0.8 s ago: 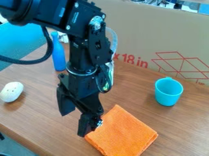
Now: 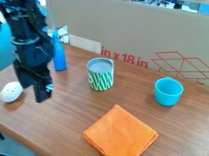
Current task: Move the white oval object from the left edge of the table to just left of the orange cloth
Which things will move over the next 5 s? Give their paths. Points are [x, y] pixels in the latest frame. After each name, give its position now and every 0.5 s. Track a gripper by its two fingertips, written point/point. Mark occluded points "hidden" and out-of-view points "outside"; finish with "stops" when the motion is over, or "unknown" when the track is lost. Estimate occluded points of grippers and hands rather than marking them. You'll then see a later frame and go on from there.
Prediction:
white oval potato-like object: [11, 92] [11, 92] [11, 92] [11, 92] [8, 91] [6, 87] [38, 87] [69, 107] [72, 110] [72, 108] [70, 106]
black robot gripper: [27, 86]/[42, 100] [6, 80]/[21, 92] [1, 79]/[16, 90] [0, 82]/[16, 91] [0, 88]/[14, 96] [0, 87]/[13, 94] [32, 88]/[45, 94] [63, 108]/[75, 115] [64, 110]/[78, 119] [62, 97]/[77, 109] [44, 89]/[60, 102]

